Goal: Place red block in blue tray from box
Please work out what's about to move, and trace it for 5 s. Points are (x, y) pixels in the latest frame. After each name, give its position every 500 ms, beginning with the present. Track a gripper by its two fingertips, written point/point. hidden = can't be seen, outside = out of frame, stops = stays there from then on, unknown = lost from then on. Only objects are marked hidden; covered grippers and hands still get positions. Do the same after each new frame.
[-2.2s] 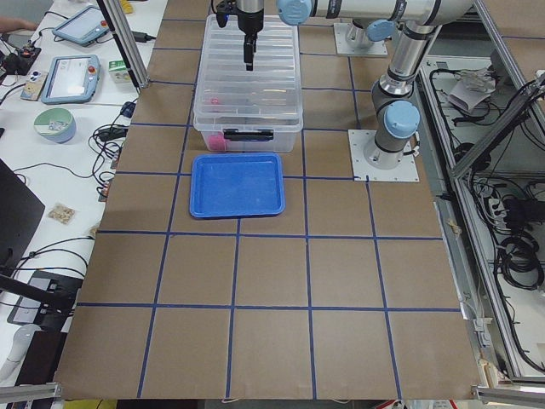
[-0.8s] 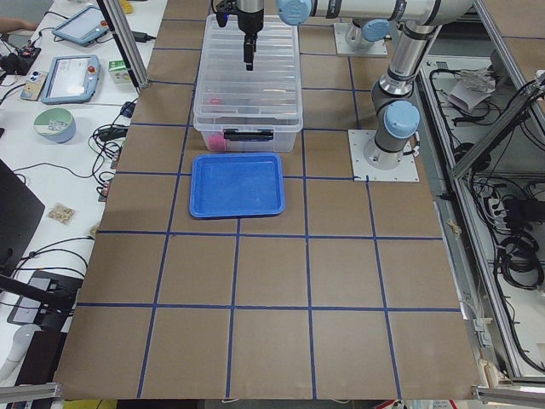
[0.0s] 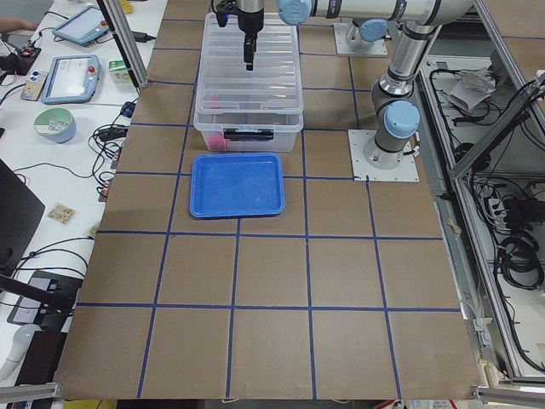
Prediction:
clear plastic box lid: (250, 60) (250, 49) (251, 38) stops
robot's left gripper: (250, 71)/(253, 54) (250, 71)/(253, 54) (250, 71)/(253, 54) (252, 74)/(255, 57) (253, 97)/(257, 80) (256, 120)/(260, 103) (259, 129)/(263, 113) (259, 133)/(263, 117) (260, 136)/(263, 120) (261, 139)/(264, 126) (257, 133)/(258, 127)
robot's right gripper: (255, 15)/(254, 2) (254, 2)/outside outside outside outside outside outside stops

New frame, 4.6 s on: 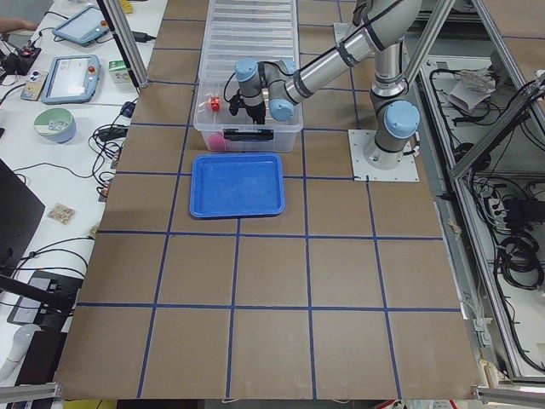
clear plastic box lid: (251, 36) (251, 36) (251, 36) (251, 36) (251, 36) (251, 36) (251, 38) (251, 41) (251, 50) (250, 61) (250, 62)
red block: hidden hidden (244, 97) (238, 115) (237, 143) (239, 175) (240, 184) stops
robot's left gripper: (261, 139)/(264, 127) (255, 132)/(257, 125) (248, 106)/(249, 100) (242, 113)/(244, 106) (240, 162)/(241, 154) (242, 187)/(243, 180) (236, 185)/(238, 170) (226, 131)/(234, 112) (236, 76)/(244, 60) (247, 70)/(251, 54) (245, 69)/(248, 52)
robot's right gripper: outside outside outside outside outside outside outside outside (263, 6)/outside (261, 8)/outside outside

